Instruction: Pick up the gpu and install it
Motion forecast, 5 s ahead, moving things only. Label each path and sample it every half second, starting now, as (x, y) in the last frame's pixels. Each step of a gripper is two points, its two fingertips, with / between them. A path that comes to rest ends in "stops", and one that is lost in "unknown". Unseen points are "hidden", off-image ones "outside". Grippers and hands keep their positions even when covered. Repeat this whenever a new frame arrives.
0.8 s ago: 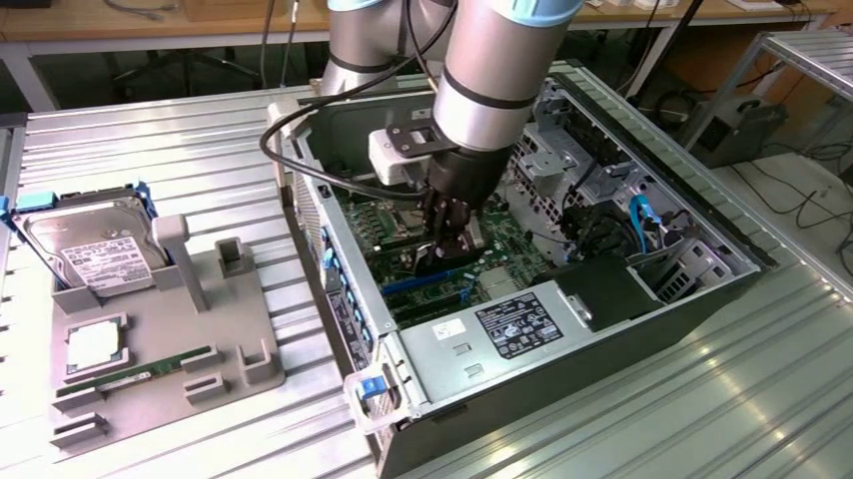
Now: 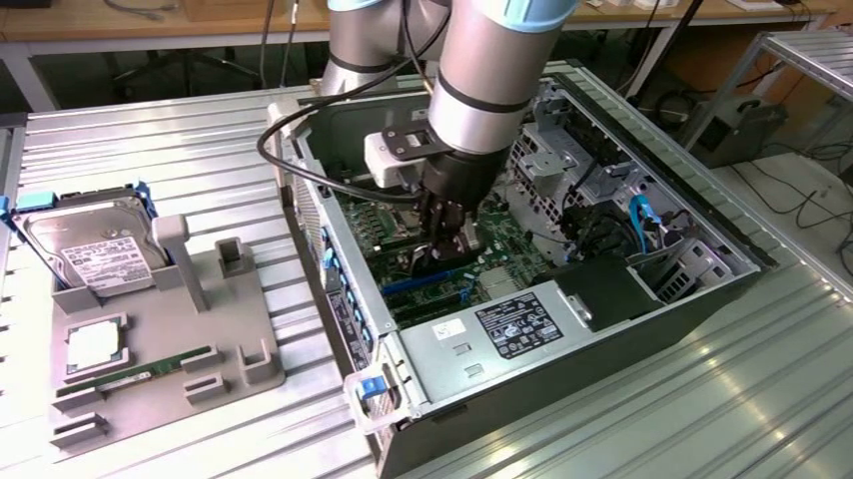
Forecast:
gripper: (427, 251)/(433, 262) (423, 253)/(428, 265) (420, 257)/(426, 268) (418, 260)/(424, 271) (418, 260)/(423, 272) (417, 253)/(425, 270) (420, 242)/(428, 259) (419, 240)/(426, 253) (419, 247)/(419, 247) (415, 253)/(415, 253) (412, 257)/(412, 257)

